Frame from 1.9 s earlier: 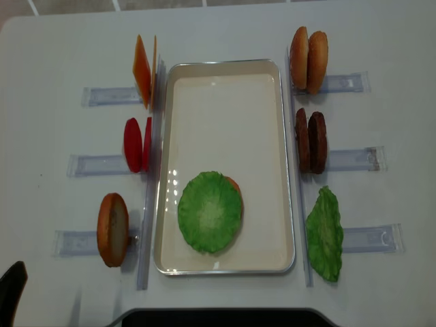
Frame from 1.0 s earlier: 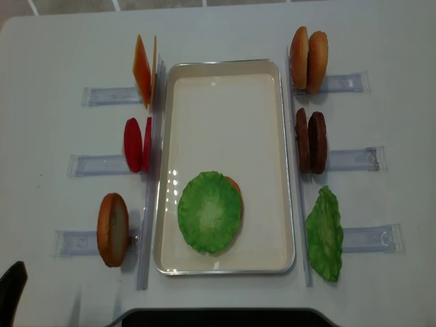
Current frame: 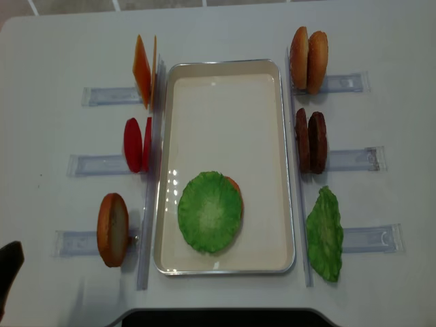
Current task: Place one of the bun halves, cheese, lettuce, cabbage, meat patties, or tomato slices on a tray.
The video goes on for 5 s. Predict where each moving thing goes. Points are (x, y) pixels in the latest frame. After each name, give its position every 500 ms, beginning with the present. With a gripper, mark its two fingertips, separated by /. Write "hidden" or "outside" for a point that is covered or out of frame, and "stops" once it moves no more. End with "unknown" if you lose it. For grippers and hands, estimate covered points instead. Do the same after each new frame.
black robot gripper: (18, 243)/(0, 244) (47, 171)/(24, 177) (74, 113)/(37, 116) (88, 111)/(53, 113) (166, 125)/(132, 119) (172, 139)/(137, 132) (168, 150)/(135, 142) (168, 155)/(135, 145) (160, 151)/(141, 146) (152, 146)/(146, 146) (151, 143)/(146, 143)

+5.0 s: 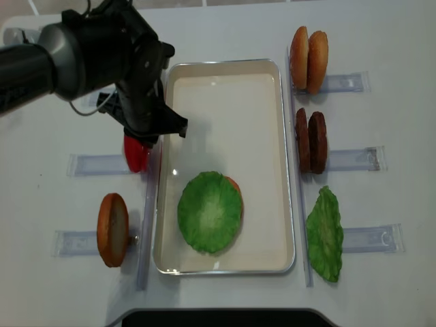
red tomato slice: (146, 143) (150, 130) (162, 134) (185, 158) (207, 180) (221, 194) (216, 207) (210, 202) (209, 201) (211, 207) (209, 211)
black robot gripper: (151, 144)/(146, 144) (152, 129)/(147, 129) (162, 132)/(158, 133) (183, 155)/(179, 159) (203, 178)/(201, 183) (217, 189)/(215, 195) (211, 203)/(207, 208) (204, 199)/(201, 204) (203, 198)/(201, 203) (205, 203)/(202, 208) (205, 205)/(198, 212)

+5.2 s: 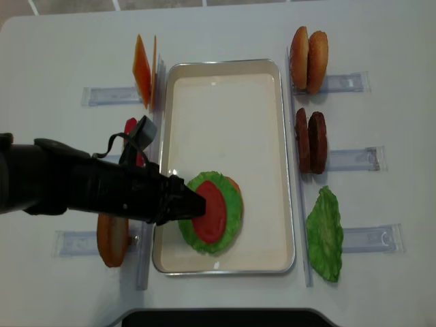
black robot gripper: (205, 205)/(196, 213) (206, 203)/(188, 214) (202, 196)/(184, 207) (192, 182)/(175, 192) (178, 162)/(159, 168) (164, 142)/(144, 143) (81, 99)/(58, 100) (50, 112)/(27, 113) (20, 172)/(0, 175) (8, 247)/(0, 251) (11, 276)/(0, 278)

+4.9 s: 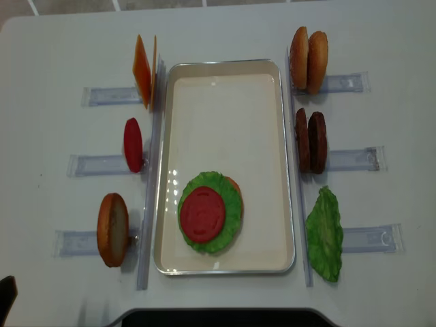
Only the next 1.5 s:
black robot gripper: (12, 277)/(0, 279) (10, 272)/(0, 274) (8, 267)/(0, 269) (7, 261)/(0, 263)

